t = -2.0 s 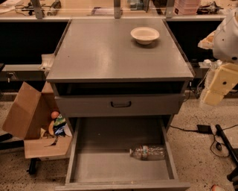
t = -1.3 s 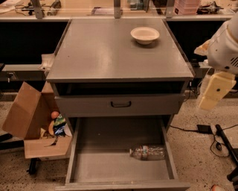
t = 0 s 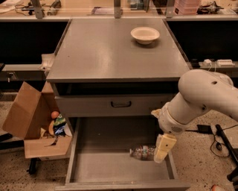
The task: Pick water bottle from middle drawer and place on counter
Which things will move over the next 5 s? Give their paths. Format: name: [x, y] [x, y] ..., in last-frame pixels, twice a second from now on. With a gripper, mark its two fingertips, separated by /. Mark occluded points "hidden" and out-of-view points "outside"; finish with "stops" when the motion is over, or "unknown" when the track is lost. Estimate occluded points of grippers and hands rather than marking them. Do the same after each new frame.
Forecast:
clear plastic water bottle: [148, 153] [148, 153] [148, 153] [148, 153] [148, 153] [148, 153] [148, 153] [147, 154] [145, 156] [144, 153] [141, 144]
robot gripper with yellow fingers: [151, 113]/[157, 161] [152, 115]/[158, 162] [152, 121]/[160, 165] [152, 125]/[160, 166] [150, 129]/[158, 166] [149, 132]/[157, 167] [147, 135]/[155, 168] [147, 140]/[153, 168] [147, 149]/[148, 166] [145, 146]/[147, 161] [143, 137]/[146, 152]

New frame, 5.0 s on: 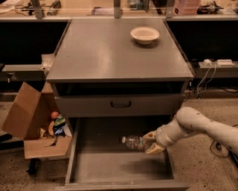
clear plastic water bottle: [141, 144] [139, 136] [136, 134] [127, 128] [124, 125] [125, 119] [127, 104] [136, 83] [140, 75] [142, 63] [144, 57]
robot gripper with yellow fingers: [143, 137]/[146, 152] [140, 129]/[143, 145] [136, 126]/[140, 143] [127, 119]/[133, 137] [123, 116]/[130, 134] [125, 110]/[131, 129] [127, 95]/[133, 114] [137, 74]/[140, 94] [141, 66]/[144, 87] [145, 55]/[147, 74] [147, 50]/[148, 68]

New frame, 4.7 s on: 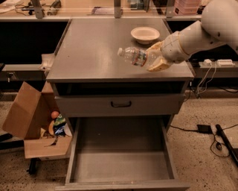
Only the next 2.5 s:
clear plastic water bottle: [143, 59] [145, 56] [148, 53] stops
robot gripper with yellow fingers: [146, 51]/[148, 70] [148, 49]/[149, 66] [150, 47]/[150, 63] [151, 45]/[151, 62] [152, 41]/[152, 65] [152, 38]/[152, 67]

